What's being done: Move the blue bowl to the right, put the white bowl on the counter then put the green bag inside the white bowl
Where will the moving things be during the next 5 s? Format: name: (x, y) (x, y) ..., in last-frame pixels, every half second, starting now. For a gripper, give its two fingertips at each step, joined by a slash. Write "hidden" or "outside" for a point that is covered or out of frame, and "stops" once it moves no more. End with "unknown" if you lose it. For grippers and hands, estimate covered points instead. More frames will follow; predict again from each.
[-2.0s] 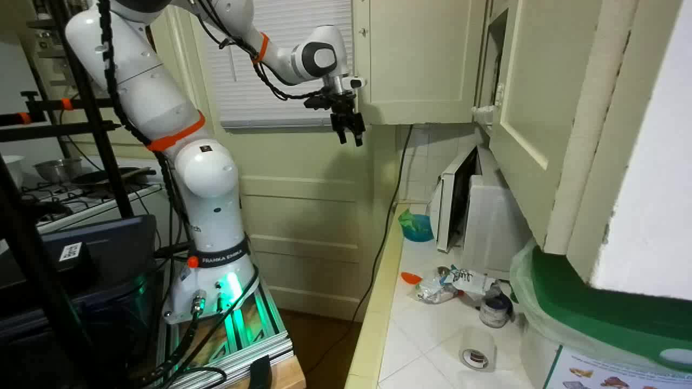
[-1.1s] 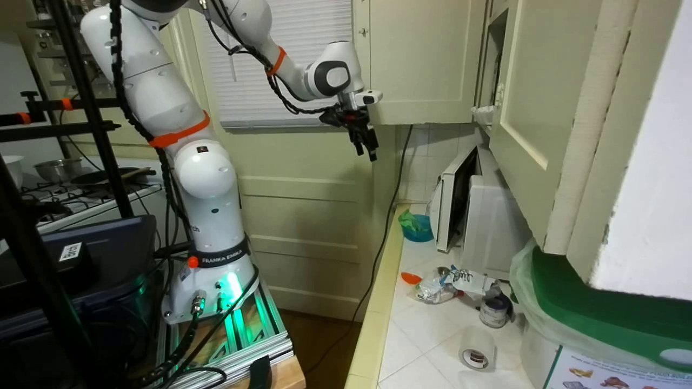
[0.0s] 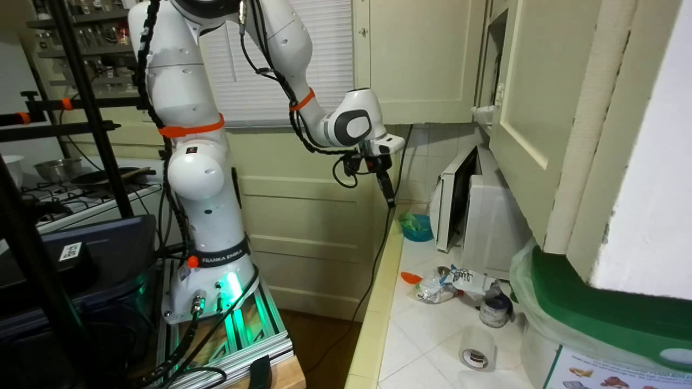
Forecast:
blue bowl: (417, 227) (417, 227) (417, 227) (417, 227) (417, 227) (417, 227) (417, 231) (417, 237) (417, 245) (416, 256) (413, 264)
green bag: (410, 221) (410, 221) (410, 221) (410, 221) (410, 221) (411, 222) (412, 226) (412, 232) (413, 239) (412, 249) (410, 256)
small orange cup: (411, 280) (411, 280) (411, 280) (411, 280) (411, 280) (411, 280) (411, 280) (411, 280) (411, 280) (409, 284) (405, 293)
gripper: (392, 207)/(387, 196) (398, 210)/(393, 199) (409, 225)/(407, 212) (412, 234)/(413, 219) (415, 238)/(417, 225) (412, 239)/(413, 235) (411, 241)/(411, 240) (410, 250)/(410, 249) (412, 260)/(412, 259) (407, 274)/(408, 270) (397, 291)/(401, 274)

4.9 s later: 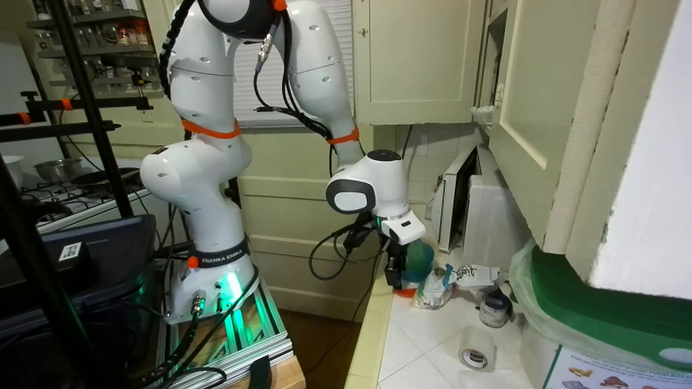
gripper: (398, 289)/(401, 275) (390, 294)/(396, 271) (392, 307)/(399, 283) (405, 294)/(409, 271) (419, 272)/(419, 250) (418, 246)/(413, 227) (415, 234)/(410, 215) (422, 195)/(417, 178) (417, 159)/(416, 140) (422, 141)/(424, 121) (434, 131)/(436, 110)

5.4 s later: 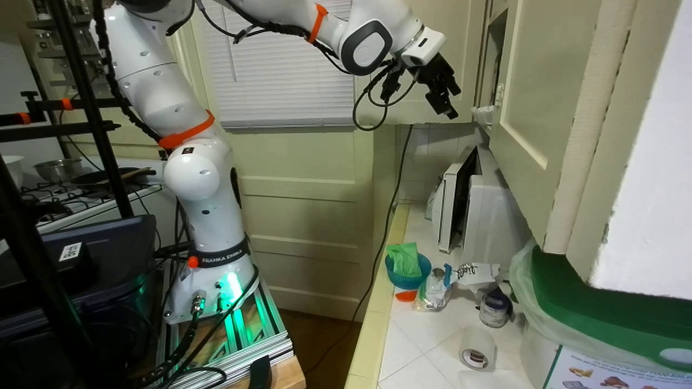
white bowl: (487, 115) (487, 115) (487, 115) (486, 115) (484, 113) (464, 123) (442, 135) (420, 147) (414, 161) (412, 177) (415, 196)
gripper: (455, 117)/(457, 96) (470, 117)/(471, 97) (476, 119)/(476, 100) (484, 120)/(483, 107) (482, 121)/(482, 119) (476, 124)/(476, 124) (454, 131)/(454, 130) (427, 143)/(427, 143) (415, 157)/(415, 157) (415, 175)/(415, 175) (419, 193)/(419, 193)

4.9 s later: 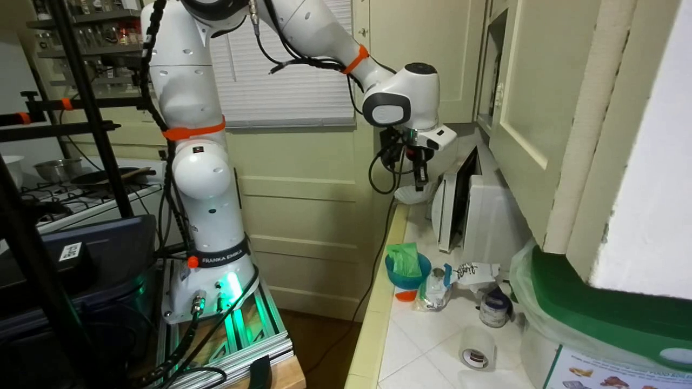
white bowl: (414, 193) (417, 207) (417, 215) (417, 228) stops
gripper: (419, 191)/(419, 191) (423, 206)/(423, 206) (422, 212)/(422, 212) (424, 218)/(421, 210) (424, 218)/(420, 201) (414, 218)/(413, 204) (413, 222)/(411, 209) (412, 233)/(411, 220) (411, 235)/(411, 223) (410, 240)/(409, 229) (412, 249)/(410, 243)

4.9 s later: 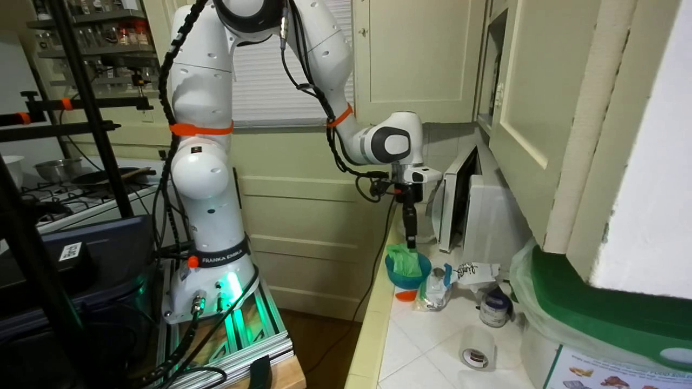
green bag: (404, 261) (406, 260) (407, 259) (407, 245) (408, 230) (411, 211) (415, 205) (413, 212) (412, 213) (417, 213) (418, 218)
gripper: (412, 248)/(410, 241) (411, 250)/(410, 250) (413, 248)/(413, 248) (413, 238)/(413, 238) (413, 218)/(413, 218) (412, 196)/(412, 196) (417, 188)/(417, 188) (415, 200)/(415, 200) (415, 198)/(415, 198) (421, 198)/(421, 197) (423, 206)/(423, 206)

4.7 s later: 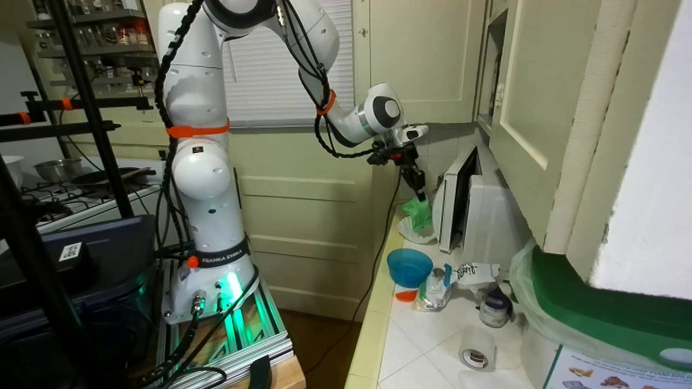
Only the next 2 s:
green bag: (418, 213) (418, 220) (416, 226) stops
gripper: (423, 200)/(423, 200) (423, 208)/(422, 208) (425, 211)/(418, 210) (425, 207)/(412, 205) (418, 203)/(407, 200)

